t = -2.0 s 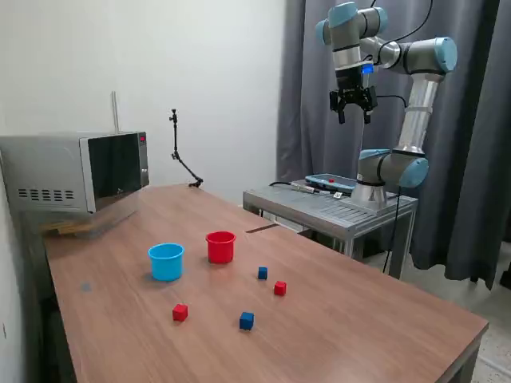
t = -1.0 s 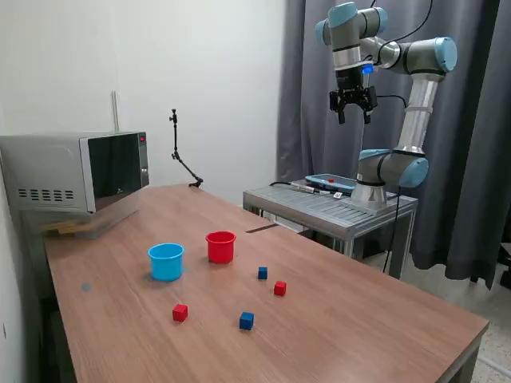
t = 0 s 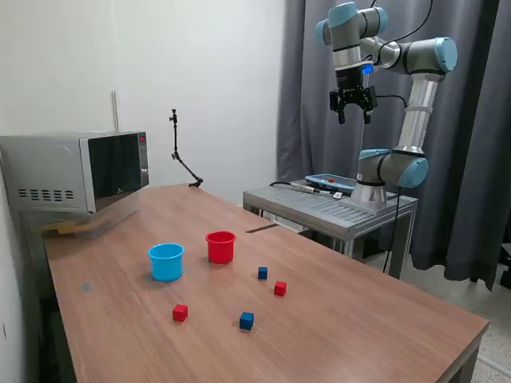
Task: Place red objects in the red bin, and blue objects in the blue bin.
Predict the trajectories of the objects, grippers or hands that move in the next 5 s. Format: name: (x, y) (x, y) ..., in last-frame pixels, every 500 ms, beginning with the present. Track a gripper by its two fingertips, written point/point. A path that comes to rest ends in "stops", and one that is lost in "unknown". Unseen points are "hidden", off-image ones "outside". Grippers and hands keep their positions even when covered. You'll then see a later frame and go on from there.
gripper: (344, 123)/(368, 123) (344, 123)/(368, 123) (344, 123)/(367, 123) (340, 121)/(363, 121) (326, 117)/(349, 117) (308, 129)/(331, 129) (289, 140)/(310, 141) (272, 152)/(294, 154) (263, 167)/(287, 169) (260, 195)/(291, 194) (262, 216)/(295, 211)

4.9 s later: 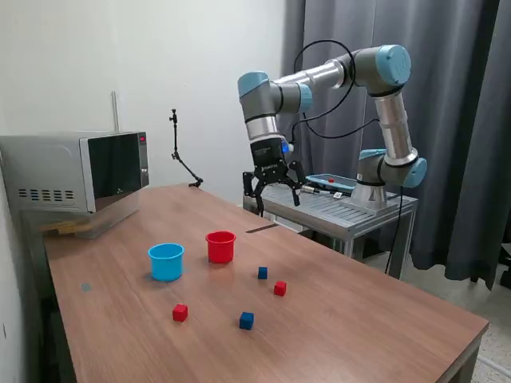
gripper: (263, 212)/(296, 206) (256, 228)/(287, 228) (251, 231)/(281, 238) (252, 237)/(283, 245) (257, 252)/(288, 257) (260, 261)/(291, 266) (265, 265)/(296, 270) (267, 275)/(299, 281) (270, 280)/(301, 287) (268, 285)/(299, 292) (266, 285)/(297, 292)

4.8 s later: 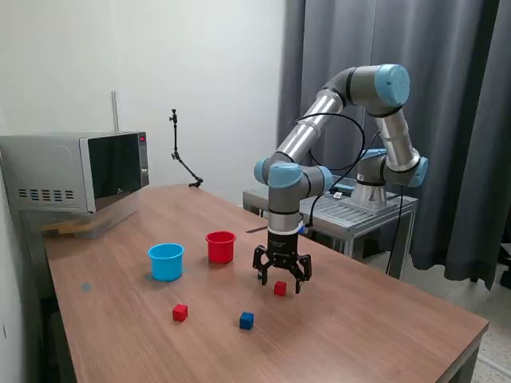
red cube: (280, 288) (280, 288) (278, 286) (276, 283) (269, 274) (253, 256) (239, 241) (230, 233) (222, 226) stops
gripper: (266, 285)/(297, 292) (281, 293)/(281, 293) (280, 292)/(280, 292) (280, 291)/(280, 291) (269, 278)/(269, 278) (253, 259)/(253, 259) (237, 243)/(237, 243) (226, 233)/(226, 233) (220, 229)/(220, 229) stops

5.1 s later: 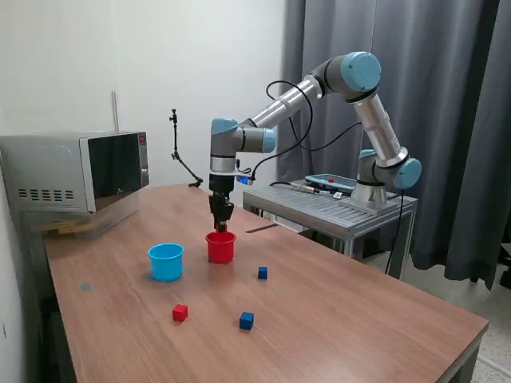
gripper: (219, 231)/(219, 231) (220, 231)/(220, 231) (215, 223)/(225, 231) (214, 222)/(225, 230) (212, 221)/(224, 229) (206, 220)/(219, 228) (199, 223)/(218, 231) (190, 226)/(216, 233) (183, 236)/(214, 241) (173, 245)/(205, 250) (163, 260)/(196, 265)

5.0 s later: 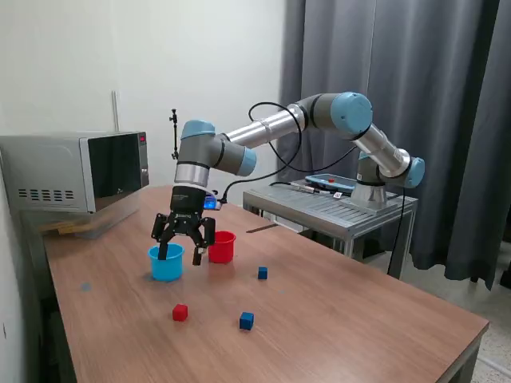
gripper: (163, 260)/(196, 265) (158, 274)/(190, 279) (169, 299)/(199, 303) (167, 300)/(197, 304) (165, 299)/(196, 303) (163, 301)/(193, 305) (162, 302)/(193, 307) (164, 302)/(195, 307) (165, 305)/(196, 310) (179, 314)/(179, 314) (178, 313)/(178, 313)

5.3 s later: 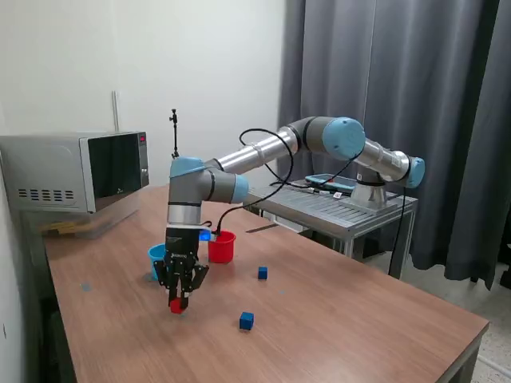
red cube: (177, 306) (192, 296) (200, 274) (206, 267) (206, 253) (206, 237) (210, 220) (215, 212) (220, 207) (224, 203) (226, 208)
gripper: (179, 307)/(179, 307) (193, 297)/(193, 297) (202, 277)/(202, 277) (208, 270)/(208, 270) (206, 256)/(206, 256) (205, 239)/(205, 239) (209, 223)/(209, 223) (217, 210)/(217, 210) (222, 205)/(222, 205) (223, 204)/(223, 204) (225, 212)/(225, 212)

